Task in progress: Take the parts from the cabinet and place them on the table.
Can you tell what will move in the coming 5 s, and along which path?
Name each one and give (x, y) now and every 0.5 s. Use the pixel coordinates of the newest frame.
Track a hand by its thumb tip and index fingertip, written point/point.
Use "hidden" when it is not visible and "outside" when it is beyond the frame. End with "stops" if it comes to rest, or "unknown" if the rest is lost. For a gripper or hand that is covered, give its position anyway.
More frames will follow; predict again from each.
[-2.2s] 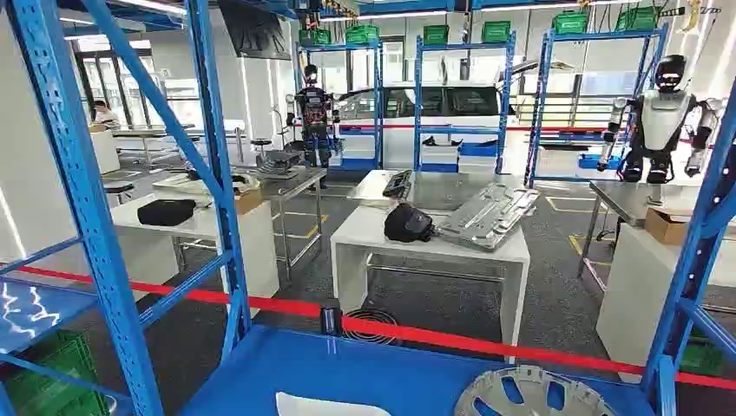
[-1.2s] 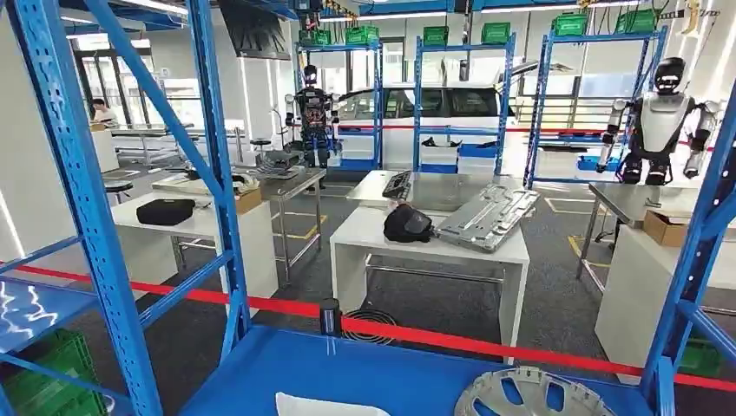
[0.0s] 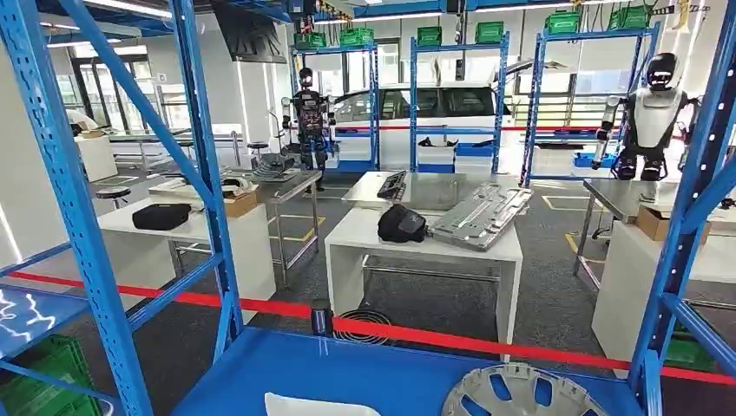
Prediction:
silver wheel cover: (524, 402) (527, 401) (530, 400) (531, 402) (529, 402) (517, 399) (491, 390) (446, 370) (419, 359) (411, 352) (404, 347)

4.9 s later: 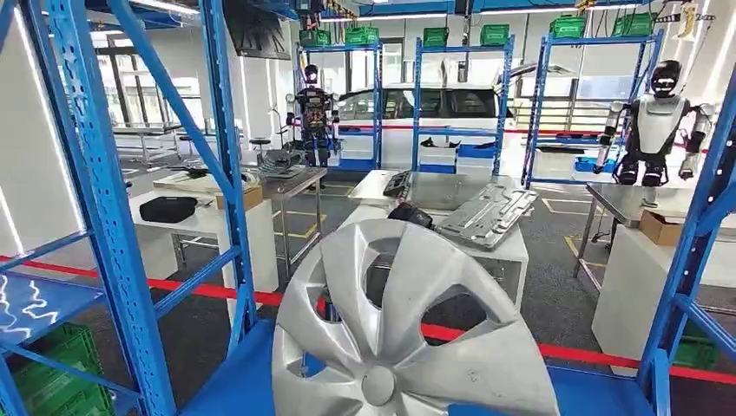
silver wheel cover: (405, 347) (401, 345) (393, 349) (392, 348) (386, 355) (387, 358) (387, 360) (389, 362) stops

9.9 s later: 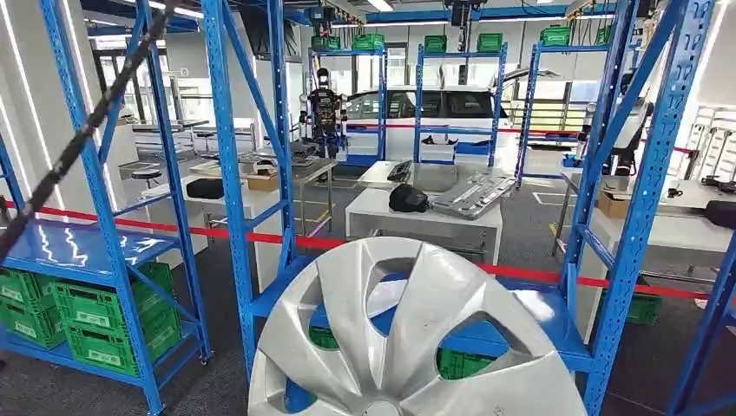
silver wheel cover: (406, 359) (406, 360) (406, 359) (407, 359) (406, 359) (405, 360) (404, 360) (407, 360) (412, 362) (416, 362) (420, 363)

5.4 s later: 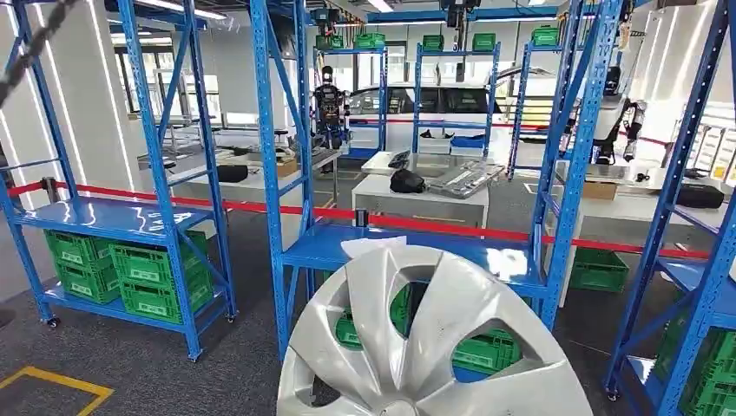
silver wheel cover: (423, 363) (426, 357) (430, 350) (434, 346) (430, 345) (427, 344) (424, 346) (421, 348) stops
human hand on the right: outside outside outside outside outside outside outside outside (33, 274)/(13, 277) (59, 268)/(39, 270) (85, 262)/(66, 263)

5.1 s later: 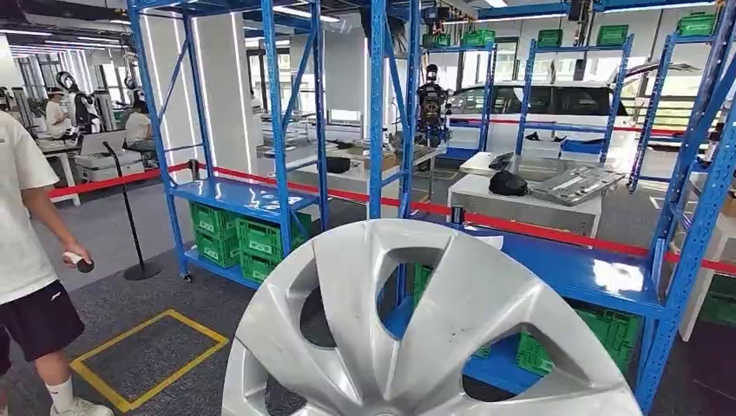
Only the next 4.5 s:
human hand on the left: outside outside outside (1, 139)/(2, 132) (23, 116)/(36, 108) (45, 125)/(56, 117) (102, 113)/(113, 105) (127, 118)/(137, 111) (187, 113)/(197, 107) (208, 111)/(217, 103)
human hand on the right: (90, 261)/(71, 262) (100, 259)/(84, 261) (123, 254)/(108, 257) (145, 250)/(131, 252) (182, 238)/(169, 240) (198, 241)/(186, 244) (235, 231)/(224, 232) (254, 232)/(244, 233) (300, 227)/(290, 228) (316, 224)/(306, 225)

